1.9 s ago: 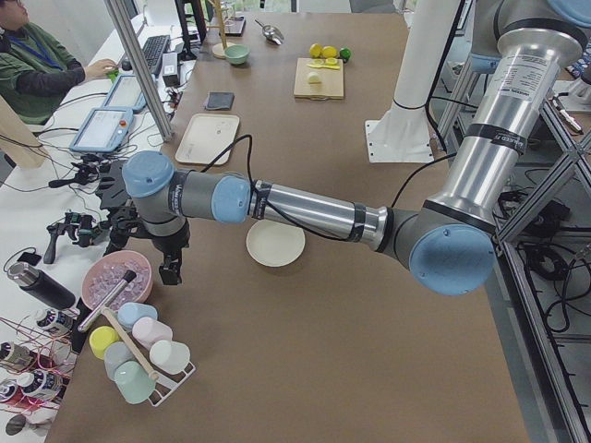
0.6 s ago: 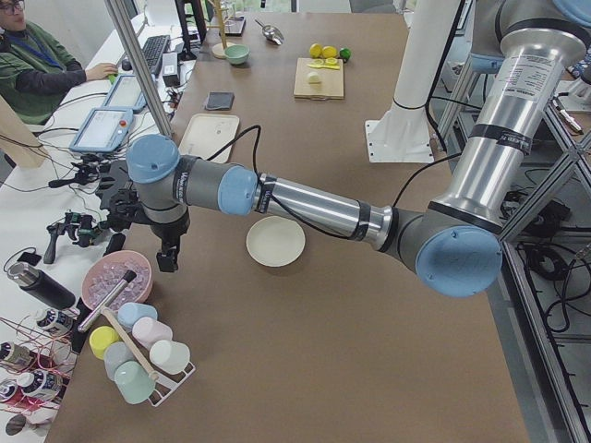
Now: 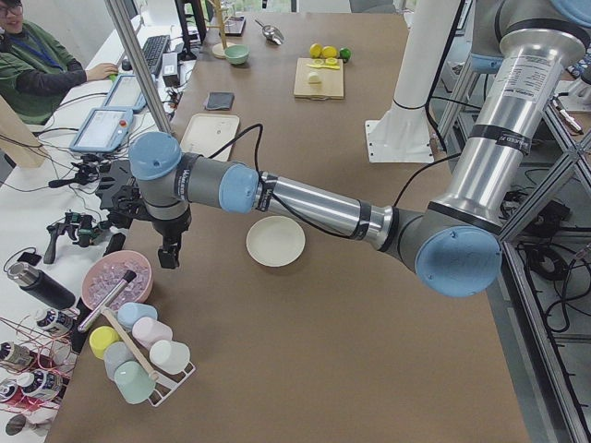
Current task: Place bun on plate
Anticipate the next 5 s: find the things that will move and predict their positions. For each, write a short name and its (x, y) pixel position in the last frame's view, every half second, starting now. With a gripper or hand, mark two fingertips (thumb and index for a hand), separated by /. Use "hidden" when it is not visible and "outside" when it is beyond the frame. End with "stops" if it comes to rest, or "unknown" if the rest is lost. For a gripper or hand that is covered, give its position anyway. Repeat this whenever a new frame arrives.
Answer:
round cream plate: (275, 242) (275, 242) (275, 242) (275, 242) (275, 242) (275, 242) (275, 241) (273, 238) (269, 230) (260, 205) (257, 165)
human hand: (110, 73)/(118, 69) (110, 73)/(118, 69) (108, 73)/(117, 69) (83, 69)/(89, 73) (62, 73)/(64, 79) (44, 81)/(41, 87) (29, 88)/(22, 94) (28, 90)/(22, 94) (28, 91)/(21, 93) outside outside
robot's left gripper: (175, 265)/(184, 232) (190, 251)/(202, 222) (216, 258)/(230, 233) (230, 261)/(244, 238) (241, 259)/(255, 238) (246, 264)/(258, 247) (250, 265)/(261, 250) (253, 262)/(258, 255) (252, 252)/(253, 251) (242, 225)/(243, 224) (235, 175)/(235, 174)

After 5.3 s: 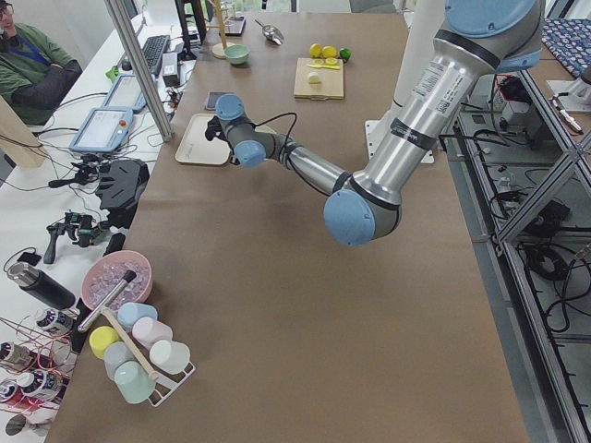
round cream plate: (255, 143) (267, 139) (279, 136) (288, 133) stops
robot's left gripper: (243, 162)/(243, 161) (264, 149)/(264, 148) (282, 144)/(283, 143) (282, 142)/(287, 132) (256, 147)/(265, 128) (232, 165)/(241, 144) (214, 185)/(226, 164) (207, 192)/(220, 170) (201, 191)/(214, 169) stops
robot's right gripper: (264, 11)/(264, 5) (263, 14)/(263, 8) (262, 15)/(262, 8) (262, 16)/(261, 9) (262, 25)/(260, 18) (267, 38)/(264, 32) (276, 52)/(275, 47) (289, 66)/(287, 59) (302, 76)/(300, 67) (308, 79)/(305, 70) (312, 82)/(309, 72)

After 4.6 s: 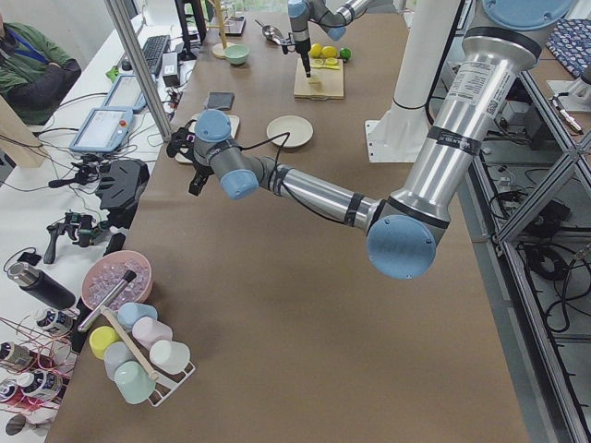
pale yellow bun: (314, 78) (314, 78) (313, 78) (312, 76) (297, 74) (281, 73) (273, 79) (276, 96) (282, 110) (287, 123) (284, 127)
robot's right gripper: (309, 79)/(306, 70) (313, 82)/(309, 73) (312, 83)/(310, 75) (310, 80)/(310, 78) (299, 75)/(298, 74) (276, 73)/(276, 72) (269, 80)/(268, 79) (273, 98)/(272, 97) (280, 117)/(279, 116) (289, 126)/(284, 122) (292, 126)/(283, 117)

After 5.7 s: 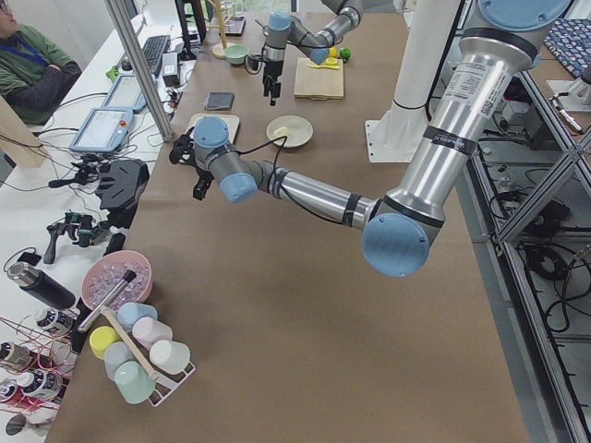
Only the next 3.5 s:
human hand: (53, 66)/(60, 70) (53, 66)/(60, 70) (53, 65)/(60, 70) (53, 65)/(61, 69) (53, 64)/(61, 69) (69, 66)/(77, 69) (96, 71)/(106, 69) (115, 75)/(125, 69)
robot's left gripper: (201, 196)/(214, 174) (179, 212)/(190, 186) (153, 232)/(165, 202) (144, 260)/(152, 225) (147, 272)/(153, 237) (151, 279)/(156, 244) (161, 284)/(161, 251) (170, 286)/(168, 254)
robot's right gripper: (271, 106)/(265, 98) (249, 67)/(245, 60) (241, 37)/(237, 28) (246, 18)/(243, 9) (252, 8)/outside (253, 6)/outside (255, 6)/outside (256, 5)/outside

